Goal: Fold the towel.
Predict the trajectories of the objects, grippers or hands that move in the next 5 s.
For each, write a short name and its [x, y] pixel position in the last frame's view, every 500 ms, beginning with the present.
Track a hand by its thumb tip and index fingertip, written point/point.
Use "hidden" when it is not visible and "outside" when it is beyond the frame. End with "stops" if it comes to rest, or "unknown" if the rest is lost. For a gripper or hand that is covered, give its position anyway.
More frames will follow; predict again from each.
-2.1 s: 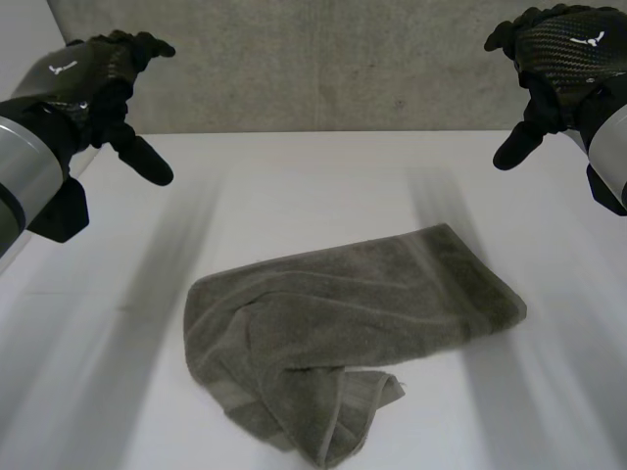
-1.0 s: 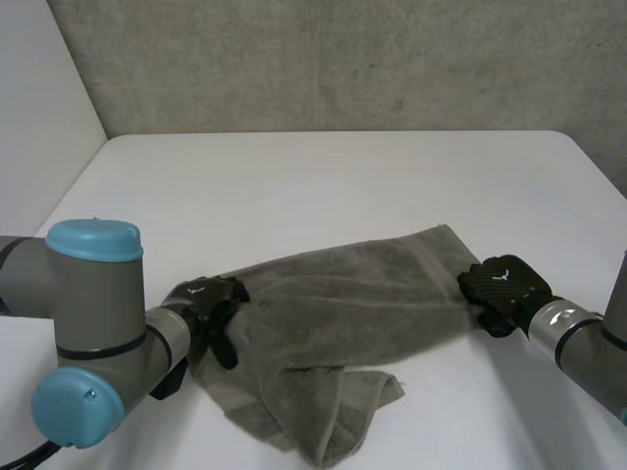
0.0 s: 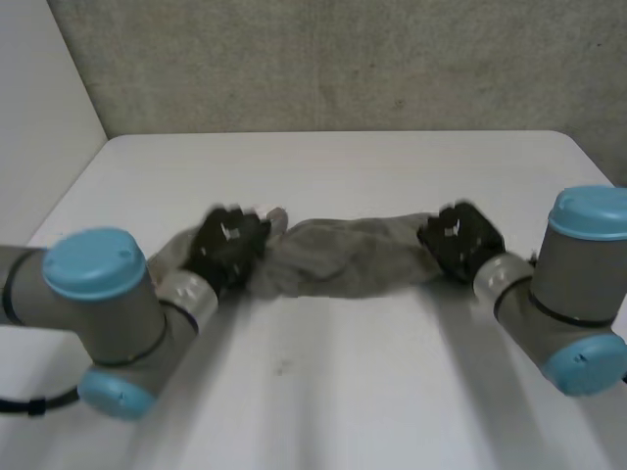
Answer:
gray towel: [323, 257] [338, 314] [338, 314] [338, 314] [338, 314] [338, 314] [338, 314] [339, 312] [343, 303] [331, 266] [318, 230]
left hand: [253, 264]/[266, 235] [233, 375]/[272, 311] [170, 327]/[198, 249] [147, 364]/[167, 317] [148, 348]/[162, 321] [150, 351]/[167, 326] [149, 352]/[163, 326] [148, 341]/[160, 314] [143, 278]/[155, 257] [132, 217]/[144, 196] [122, 156]/[134, 135]
right hand: [446, 269]/[425, 244] [525, 359]/[474, 304] [500, 305]/[469, 244] [497, 319]/[465, 259] [496, 323]/[465, 263] [496, 326]/[465, 268] [495, 328]/[464, 270] [493, 321]/[462, 264] [485, 278]/[455, 226] [465, 212]/[442, 174] [446, 146]/[429, 122]

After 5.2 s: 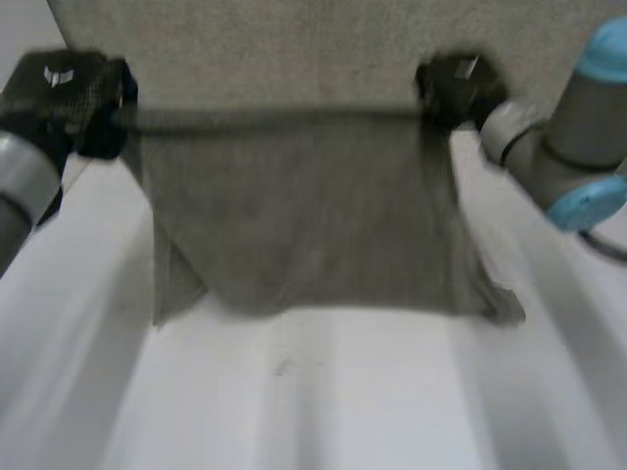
gray towel: [313, 215] [316, 220] [318, 224] [318, 234] [318, 232] [314, 205] [330, 246] [335, 201] [320, 224] [313, 237] [313, 236]
left hand: [118, 131]/[129, 111] [122, 179]/[133, 161] [127, 227]/[136, 211] [127, 227]/[136, 211] [125, 229]/[134, 212] [116, 208]/[125, 188] [134, 258]/[147, 240] [144, 169]/[154, 153] [146, 240]/[156, 223] [141, 277]/[151, 260] [136, 271]/[146, 254]
right hand: [438, 119]/[424, 101] [442, 204]/[435, 177] [447, 289]/[447, 253] [436, 293]/[432, 257] [439, 303]/[438, 270] [500, 193]/[493, 173] [504, 255]/[479, 235] [497, 158]/[481, 134] [478, 246]/[460, 224] [476, 299]/[463, 273] [479, 306]/[464, 271]

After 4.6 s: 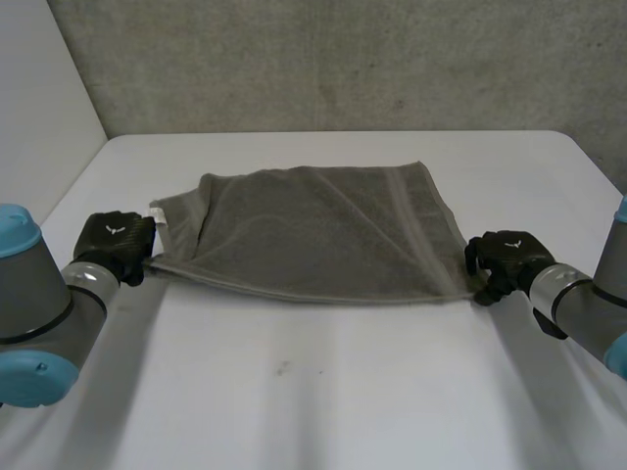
gray towel: [313, 236] [313, 236] [313, 236] [313, 237] [313, 238] [313, 238] [314, 243] [339, 288] [356, 291] [348, 197] [338, 121]
left hand: [138, 274]/[148, 258] [135, 270]/[145, 254] [139, 273]/[149, 257] [141, 276]/[150, 259] [142, 279]/[152, 261] [142, 280]/[152, 263] [143, 288]/[153, 272] [130, 342]/[146, 322] [133, 305]/[150, 286] [137, 187]/[148, 169] [128, 150]/[141, 124]
right hand: [481, 299]/[471, 271] [479, 307]/[462, 271] [466, 276]/[451, 239] [479, 282]/[461, 246] [485, 297]/[465, 265] [476, 290]/[461, 266] [483, 283]/[470, 263] [556, 353]/[530, 329] [577, 306]/[551, 286] [554, 169]/[539, 151] [558, 141]/[545, 119]

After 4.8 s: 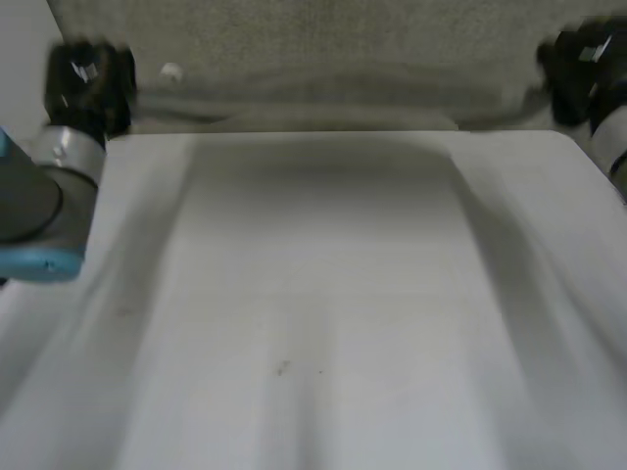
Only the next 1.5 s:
gray towel: [338, 98] [337, 156] [336, 215] [335, 250]
left hand: [122, 117]/[131, 98] [137, 199]/[155, 164] [152, 280]/[178, 230] [162, 329]/[192, 270]
right hand: [562, 114]/[550, 91] [552, 182]/[538, 160] [542, 250]/[527, 230] [536, 291]/[520, 271]

